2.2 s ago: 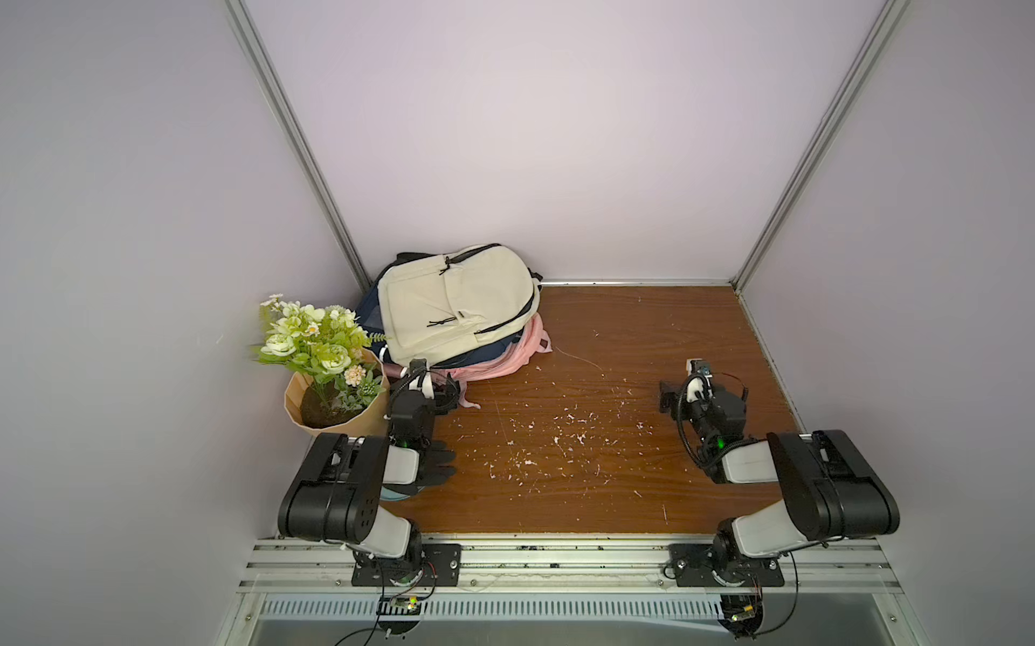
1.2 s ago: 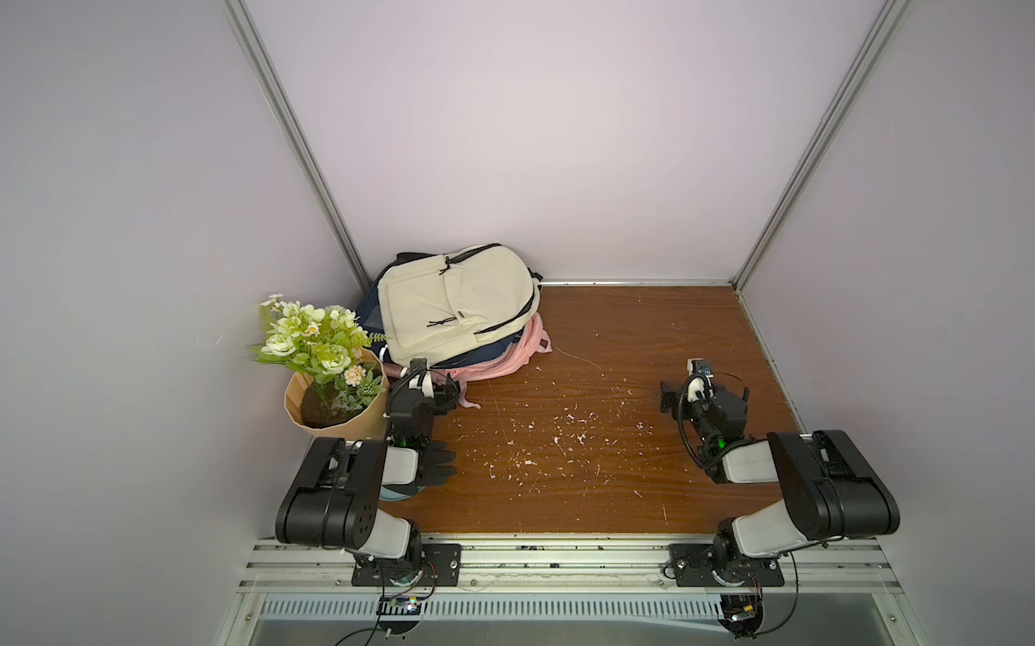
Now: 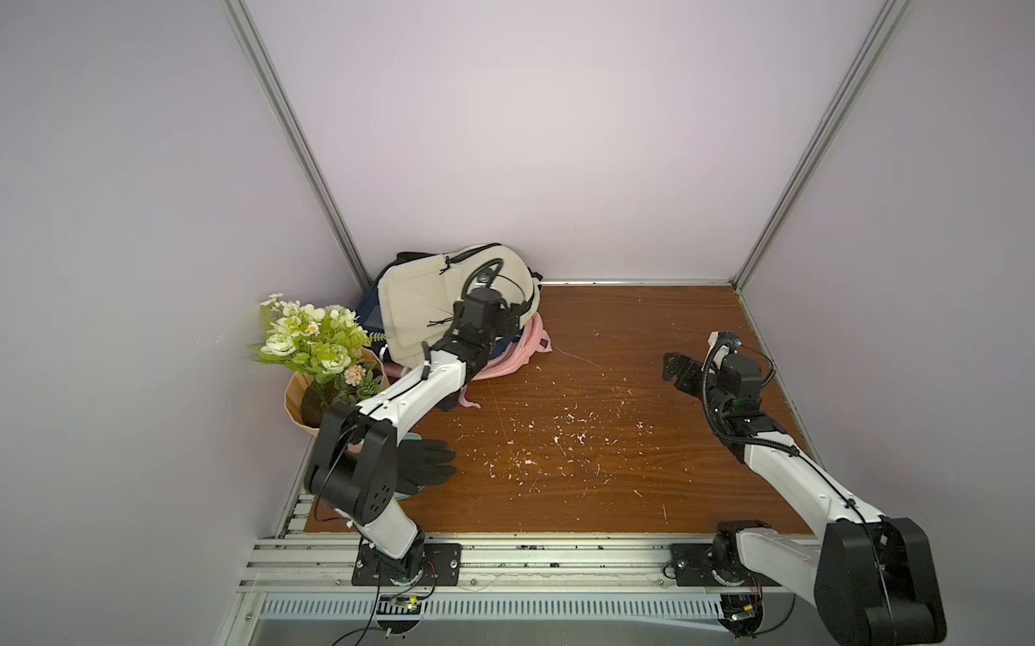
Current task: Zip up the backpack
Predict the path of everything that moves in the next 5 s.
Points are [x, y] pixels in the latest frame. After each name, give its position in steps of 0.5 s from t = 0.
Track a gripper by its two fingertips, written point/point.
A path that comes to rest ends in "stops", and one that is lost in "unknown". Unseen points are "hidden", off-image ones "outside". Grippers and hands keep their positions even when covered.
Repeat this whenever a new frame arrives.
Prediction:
cream backpack: [459, 304] [459, 304] [482, 321] [505, 338] [526, 353] [534, 356] [536, 357] [549, 358] [561, 358] [573, 360] [581, 370]
left gripper: [509, 307]/[524, 318] [537, 304]/[542, 308] [563, 328]/[568, 334] [590, 353]/[595, 359] [587, 359]/[593, 366] [490, 306]/[501, 317] [484, 328]/[495, 336] [494, 330]/[505, 339] [503, 333]/[515, 341] [518, 337]/[528, 346] [551, 351]/[557, 363]
right gripper: [663, 375]/[668, 355] [639, 388]/[642, 367] [639, 390]/[643, 369] [640, 392]/[643, 371] [637, 396]/[640, 375] [616, 405]/[620, 385] [596, 411]/[602, 394] [601, 408]/[606, 394] [606, 405]/[610, 394] [612, 401]/[615, 393] [623, 396]/[626, 388]

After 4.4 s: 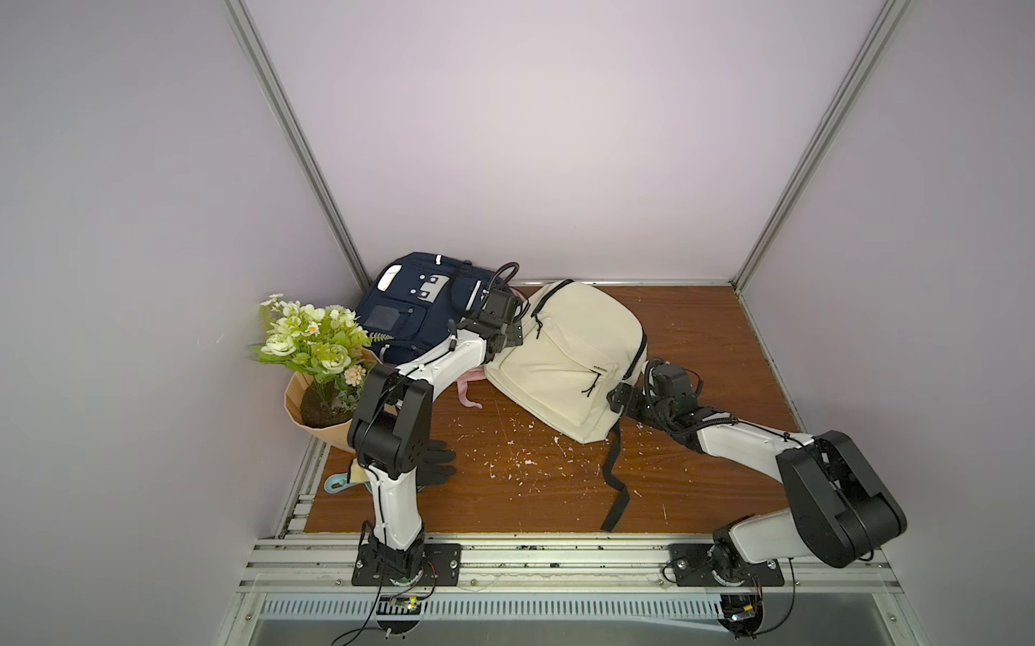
cream backpack: [571, 359] [579, 368] [587, 377] [592, 382] [592, 381] [590, 381] stops
left gripper: [511, 334]/[522, 342] [545, 349]/[551, 360] [578, 363]/[580, 377] [609, 379]/[606, 394] [631, 394]/[626, 406] [630, 395]/[626, 403] [622, 398]/[618, 402] [617, 399]/[614, 404] [612, 400]/[609, 405] stops
right gripper: [610, 402]/[613, 394] [621, 397]/[624, 389] [632, 392]/[635, 384] [639, 394]/[643, 386] [641, 404]/[644, 396] [643, 405]/[647, 397] [642, 405]/[645, 396] [640, 401]/[643, 392] [638, 396]/[641, 387] [630, 401]/[633, 390] [627, 401]/[630, 391]

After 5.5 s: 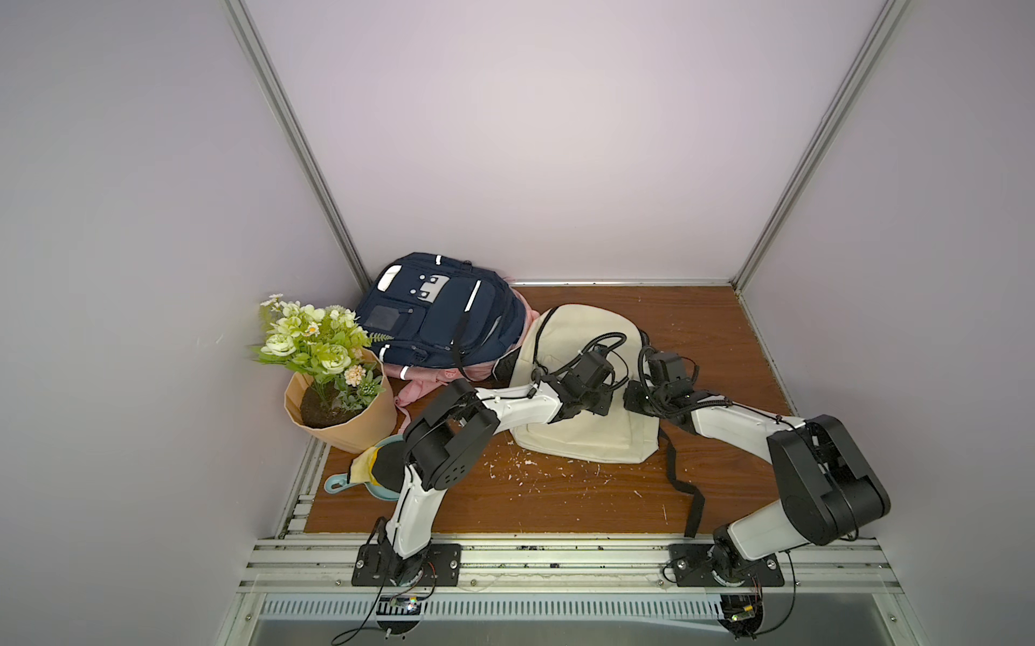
cream backpack: [587, 389] [586, 391] [586, 392] [593, 396] [606, 403] stops
left gripper: [608, 404]/[605, 409] [605, 406]/[602, 411] [603, 408]/[599, 413] [592, 408]/[589, 413] [577, 407]/[574, 412] [558, 401]/[556, 409] [543, 395]/[540, 408] [544, 406]/[540, 417] stops
right gripper: [624, 402]/[627, 392] [623, 403]/[626, 394] [622, 405]/[625, 395] [628, 405]/[631, 396] [639, 404]/[642, 396] [642, 403]/[645, 394] [630, 401]/[632, 389] [586, 400]/[585, 387] [563, 403]/[561, 394] stops

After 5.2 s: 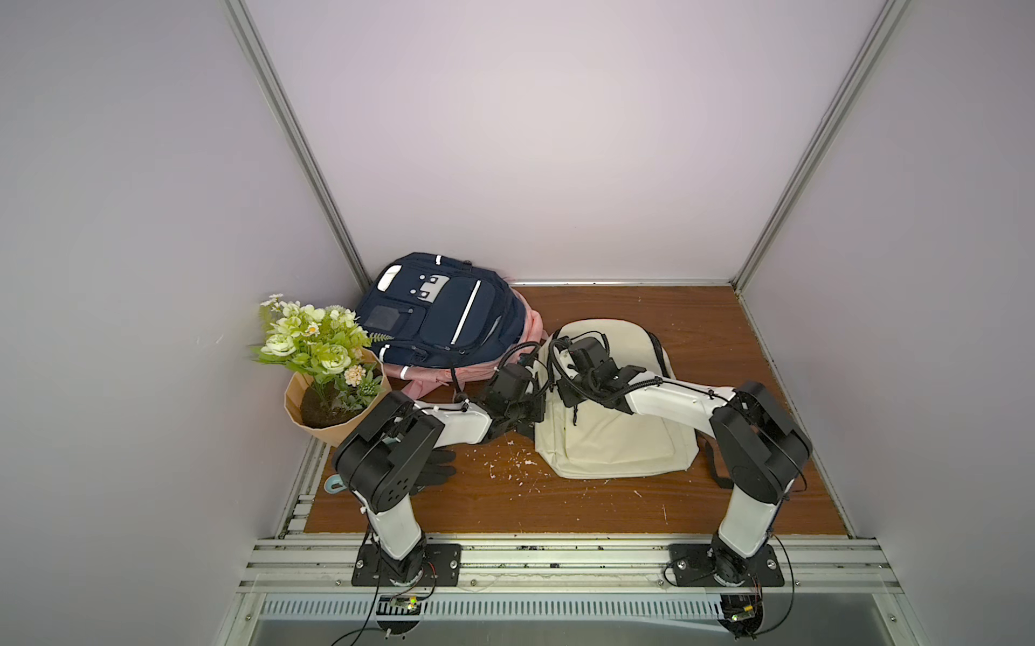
cream backpack: [611, 405] [615, 407] [616, 408] [617, 409] [617, 410] [618, 412] [618, 415] [622, 420] stops
left gripper: [543, 409]/[540, 415] [545, 410]/[542, 417] [546, 411]/[543, 418] [547, 412]/[544, 419] [548, 413]/[545, 420] [551, 398]/[548, 405] [552, 382]/[551, 389] [554, 386]/[552, 392] [557, 392]/[553, 399] [562, 374]/[559, 381] [561, 370]/[558, 377]
right gripper: [564, 401]/[561, 394] [564, 399]/[561, 392] [563, 404]/[560, 396] [563, 393]/[560, 384] [563, 363]/[561, 352] [564, 357]/[563, 347] [568, 365]/[566, 357] [577, 360]/[576, 352] [590, 346]/[590, 339] stops

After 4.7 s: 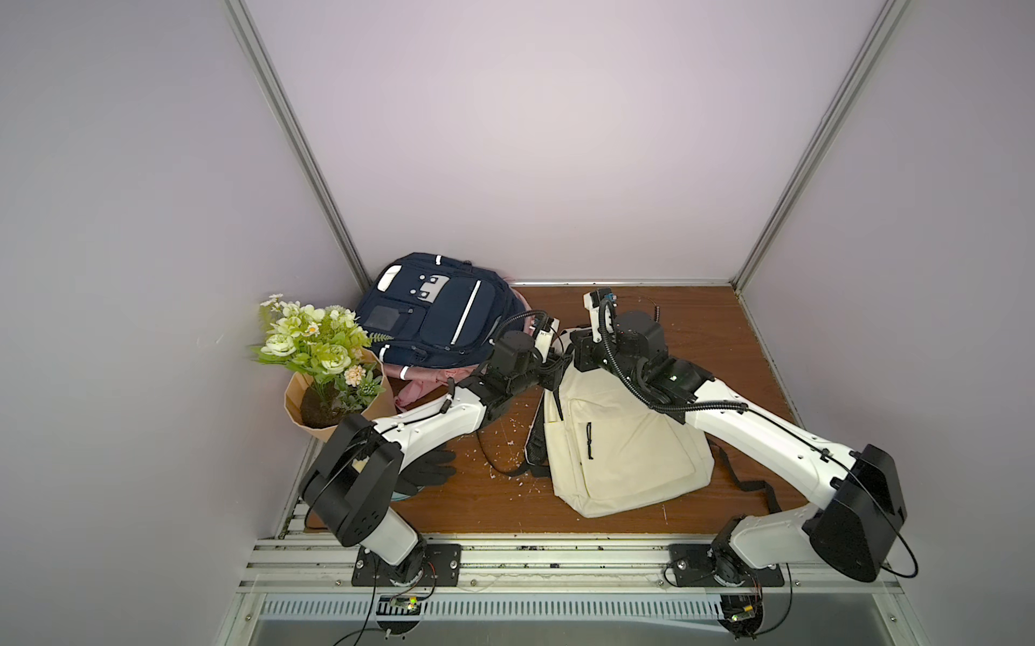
cream backpack: [623, 423] [619, 423] [618, 423] [611, 425] [610, 426] [611, 426] [608, 429] [604, 429] [595, 425] [590, 414] [610, 423]
left gripper: [564, 367]/[561, 373] [560, 373]/[556, 380] [555, 376]/[551, 383] [581, 342]/[572, 359] [569, 349]/[561, 365] [576, 346]/[566, 362] [593, 334]/[586, 344] [593, 329]/[587, 337] [581, 327]/[576, 335] [576, 315]/[572, 326] [560, 328]/[559, 349]
right gripper: [576, 355]/[574, 347] [592, 344]/[592, 338] [608, 333]/[608, 326] [590, 329]/[589, 321] [608, 333]/[608, 326] [618, 329]/[618, 323] [612, 328]/[611, 321] [619, 341]/[619, 331] [638, 378]/[640, 367] [650, 402]/[655, 391] [663, 394]/[668, 383]

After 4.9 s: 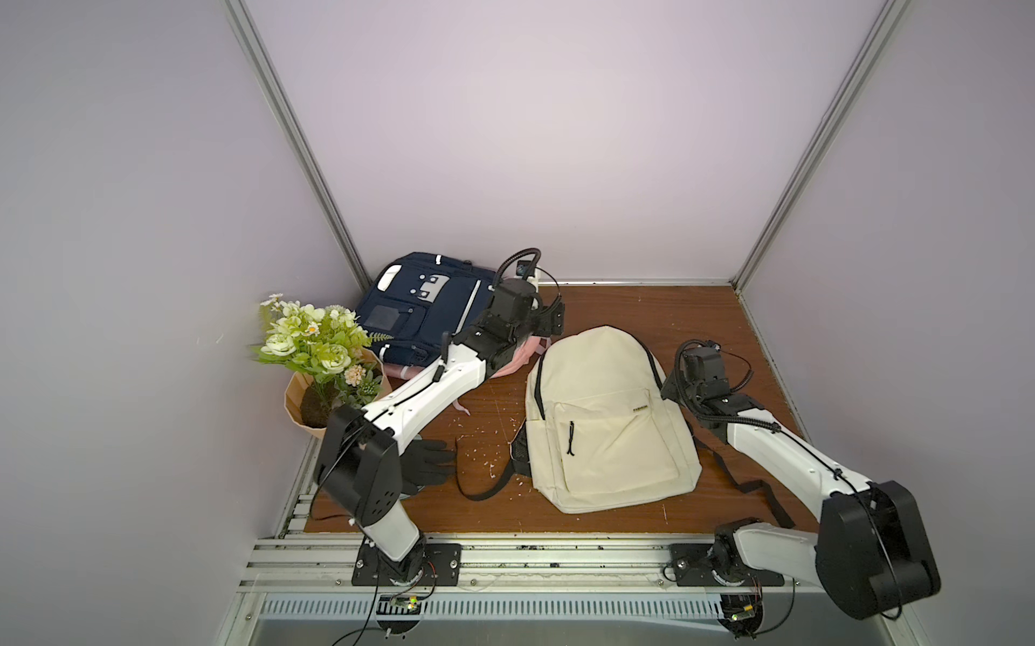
cream backpack: [610, 423] [613, 423] [620, 418] [631, 410] [642, 401] [649, 402] [647, 405] [659, 396] [680, 373] [688, 361] [692, 354]
left gripper: [563, 308]/[561, 329] [550, 409]/[548, 425] [560, 405]/[557, 416] [576, 396]/[572, 404] [589, 388]/[585, 396] [592, 391]/[589, 399] [591, 392]/[587, 400] [603, 382]/[600, 390] [628, 359]/[625, 367] [636, 330]/[633, 342] [639, 307]/[636, 321]
right gripper: [663, 394]/[668, 383] [663, 394]/[668, 383] [637, 421]/[640, 407] [627, 433]/[631, 418] [636, 409]/[642, 394] [605, 410]/[608, 397] [595, 412]/[597, 399] [628, 404]/[633, 391] [664, 389]/[670, 378] [673, 366]/[682, 351] [674, 346]/[686, 328]

